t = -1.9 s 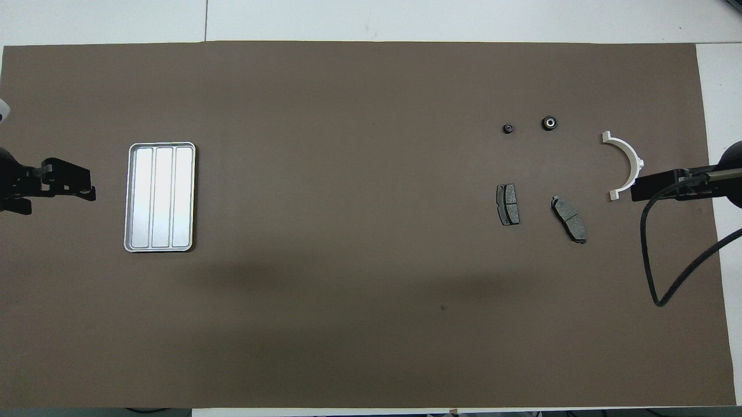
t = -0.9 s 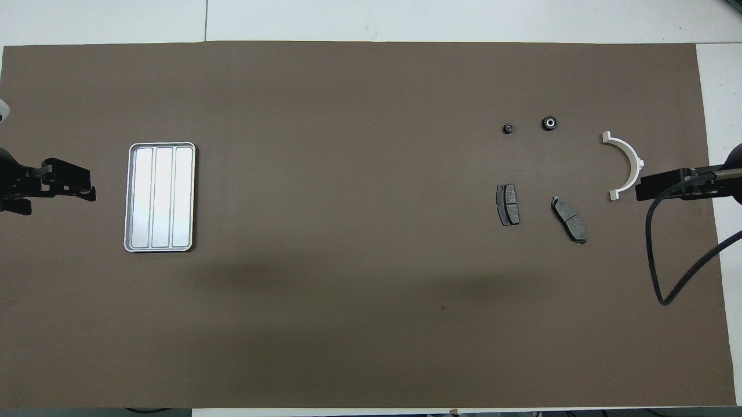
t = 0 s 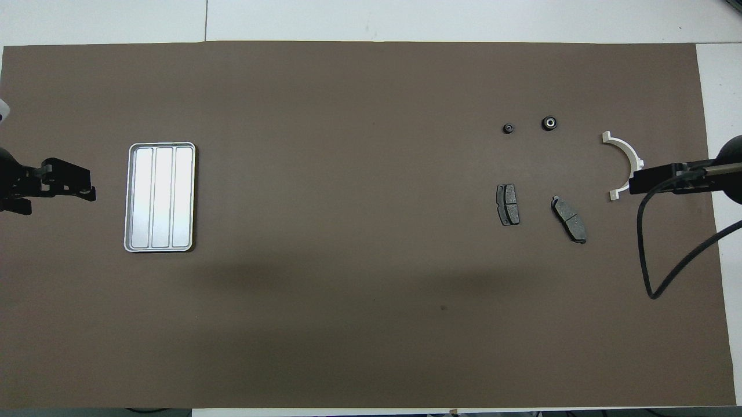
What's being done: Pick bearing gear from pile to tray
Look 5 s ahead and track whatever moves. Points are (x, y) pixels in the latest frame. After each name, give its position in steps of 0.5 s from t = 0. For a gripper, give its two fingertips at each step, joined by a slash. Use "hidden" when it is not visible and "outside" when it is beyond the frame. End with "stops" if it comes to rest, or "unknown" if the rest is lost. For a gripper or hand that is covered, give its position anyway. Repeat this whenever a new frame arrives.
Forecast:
robot's right gripper: (677, 181)/(614, 182) (584, 153)/(536, 155) (539, 138)/(499, 138) (521, 130)/(483, 129) (524, 128)/(491, 126) (520, 128)/(495, 127) (516, 127)/(504, 127) (519, 133)/(509, 132) (504, 138)/(490, 137) (365, 188)/(352, 183) (323, 211)/(314, 206)

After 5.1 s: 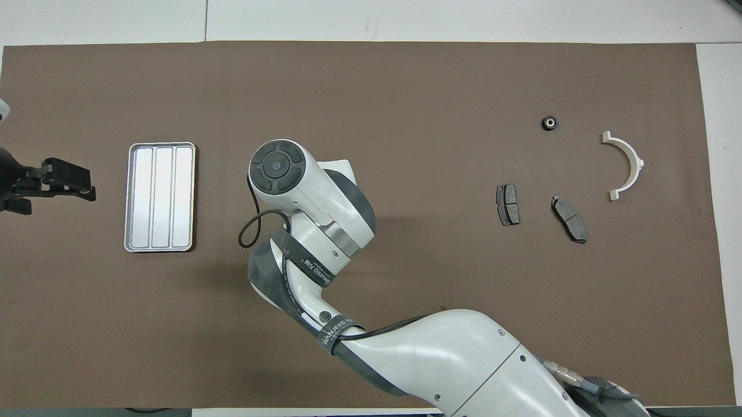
robot's left gripper: (88, 193)/(28, 207) (88, 193)/(28, 207) (88, 193)/(28, 207) (88, 193)/(28, 207) (88, 193)/(28, 207) (89, 194)/(28, 207) (108, 187)/(49, 204) (234, 173)/(188, 197) (320, 178)/(285, 201) (325, 185)/(291, 207) (331, 197)/(301, 217)
robot's right gripper: (323, 213)/(313, 207) (324, 213)/(315, 208) (345, 210)/(320, 195) (458, 133)/(409, 126) (565, 99)/(516, 105) (579, 108)/(536, 112) (581, 114)/(540, 116) (571, 119)/(532, 119) (568, 121)/(530, 121) (565, 122)/(527, 122) (558, 121)/(535, 120)

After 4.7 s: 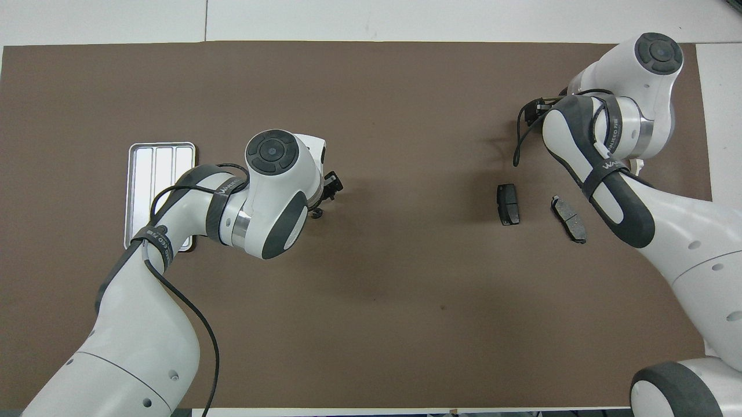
small black bearing gear: (318, 213) hidden hidden (300, 209) (221, 211) (181, 228) (158, 235) (161, 232) stops
robot's left gripper: (328, 195)/(298, 214) (332, 199)/(302, 219) (327, 205)/(313, 214) (299, 204)/(290, 210) (183, 218)/(173, 222) (164, 229)/(153, 232) (153, 229)/(143, 232) (160, 229)/(150, 232) (165, 226)/(155, 229) (172, 223)/(151, 230) (215, 189)/(177, 212)
robot's right gripper: (563, 122)/(530, 121) (554, 120)/(539, 120) (554, 122)/(540, 122) (576, 121)/(559, 123) (511, 147)/(490, 145) (373, 198)/(354, 189) (328, 217)/(313, 209) (324, 212)/(311, 205) (328, 211)/(310, 201) (381, 164)/(341, 145) (467, 126)/(422, 118)

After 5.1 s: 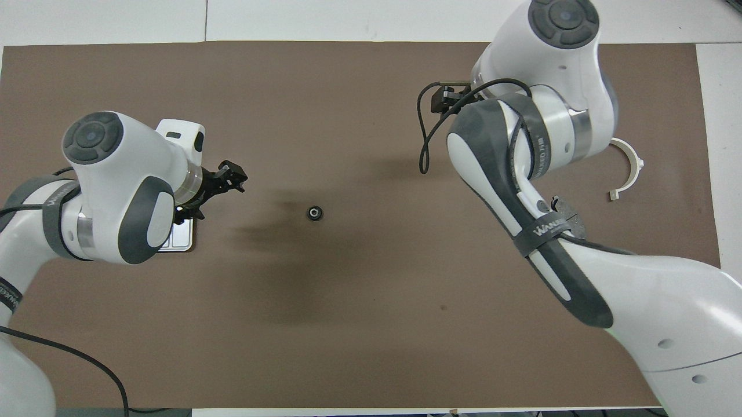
larger black bearing gear with silver centre: (314, 213) (314, 213) (314, 213) (314, 213) (314, 213) (314, 213) (253, 190) (184, 183) (163, 183) stops
robot's left gripper: (238, 187)/(201, 212) (273, 183)/(239, 211) (309, 187)/(278, 214) (318, 193)/(294, 216) (321, 198)/(302, 216) (318, 202)/(308, 213) (252, 182)/(241, 192) (165, 175)/(152, 183) (165, 174)/(152, 182) (169, 177)/(157, 185) (161, 167)/(124, 189)
robot's right gripper: (493, 118)/(446, 114) (573, 98)/(525, 102) (647, 118)/(590, 124) (702, 163)/(636, 168) (710, 186)/(644, 189) (713, 186)/(647, 189) (710, 186)/(645, 189) stops

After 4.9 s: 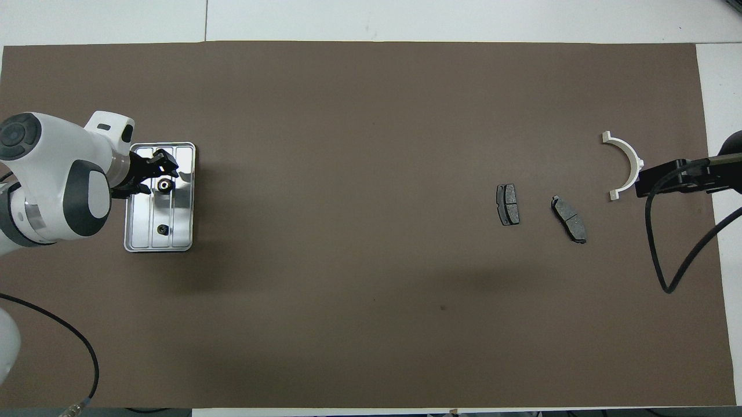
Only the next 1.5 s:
robot's left gripper: (166, 168)/(132, 189) (96, 183)/(45, 208) (57, 196)/outside (56, 194)/outside

